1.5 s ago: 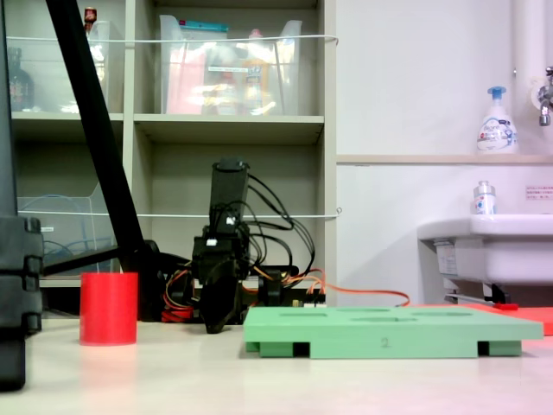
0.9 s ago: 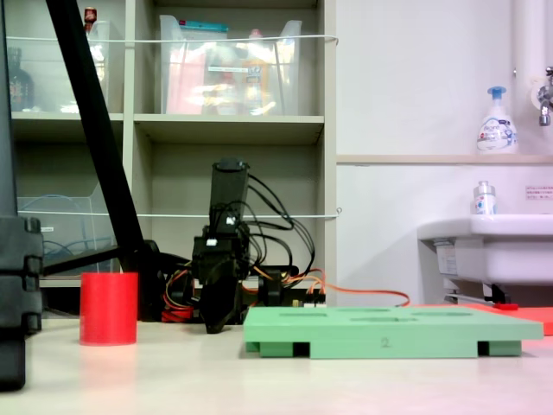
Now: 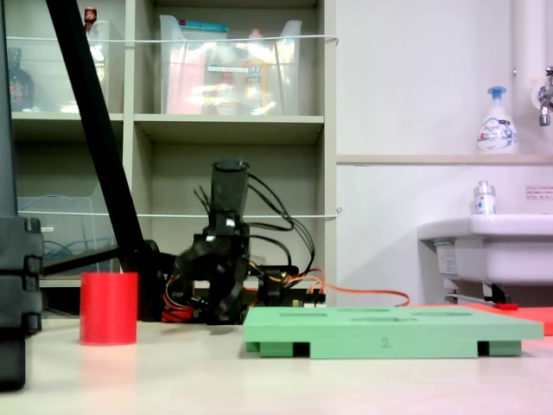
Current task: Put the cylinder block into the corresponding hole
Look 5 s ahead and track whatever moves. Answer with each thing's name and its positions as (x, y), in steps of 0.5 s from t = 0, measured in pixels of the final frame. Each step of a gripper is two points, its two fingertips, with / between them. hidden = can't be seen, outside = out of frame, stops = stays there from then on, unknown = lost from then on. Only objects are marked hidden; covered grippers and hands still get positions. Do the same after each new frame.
red cylinder block: (109, 309) (109, 309) (109, 309) (109, 309) (109, 309) (109, 309) (102, 309) (94, 309) (86, 309) (85, 309) (105, 276)
gripper: (208, 365)/(223, 329) (184, 323)/(229, 262) (184, 327)/(240, 251) (179, 366)/(235, 297) (165, 369)/(215, 303) (141, 376)/(185, 308) (117, 382)/(163, 307) (85, 379)/(133, 299) (72, 364)/(104, 311) (71, 363)/(103, 311) (80, 332)/(116, 277)

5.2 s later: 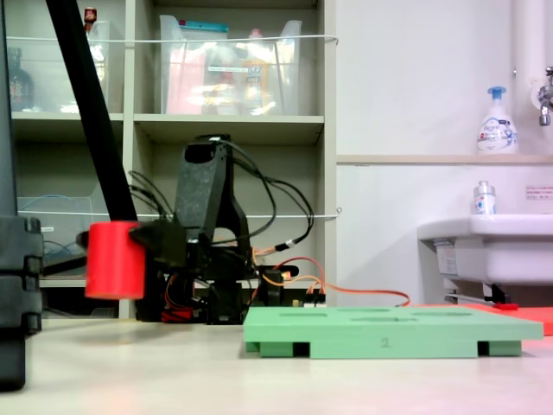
red cylinder block: (116, 260) (203, 246) (289, 232) (341, 250) (355, 278) (356, 278) (353, 278) (367, 277) (366, 276) (361, 275) (356, 270)
gripper: (100, 309)/(139, 255) (187, 261)/(229, 210) (292, 268)/(324, 219) (341, 293)/(368, 246) (354, 322)/(382, 276) (353, 322)/(382, 276) (348, 325)/(380, 277) (365, 326)/(394, 279) (360, 330)/(389, 283) (354, 333)/(383, 286) (351, 313)/(378, 267)

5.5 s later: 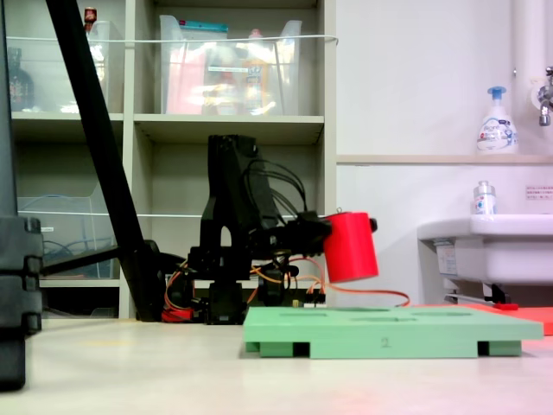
red cylinder block: (350, 247) (358, 259) (366, 271) (368, 277) (363, 276) (359, 275) (361, 291) (364, 301) stops
gripper: (351, 291)/(375, 244) (352, 320)/(380, 273) (363, 328)/(391, 280) (370, 335)/(396, 287) (357, 321)/(383, 276) (355, 320)/(381, 274) (351, 340)/(381, 295) (359, 358)/(391, 311) (357, 370)/(392, 321) (327, 374)/(375, 311) (301, 353)/(346, 294)

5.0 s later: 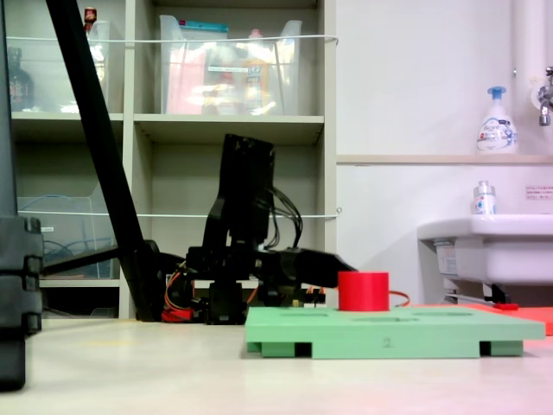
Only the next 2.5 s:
gripper: (301, 353)/(346, 294) (285, 261)/(303, 217) (189, 320)/(186, 269) (225, 372)/(220, 347) stops

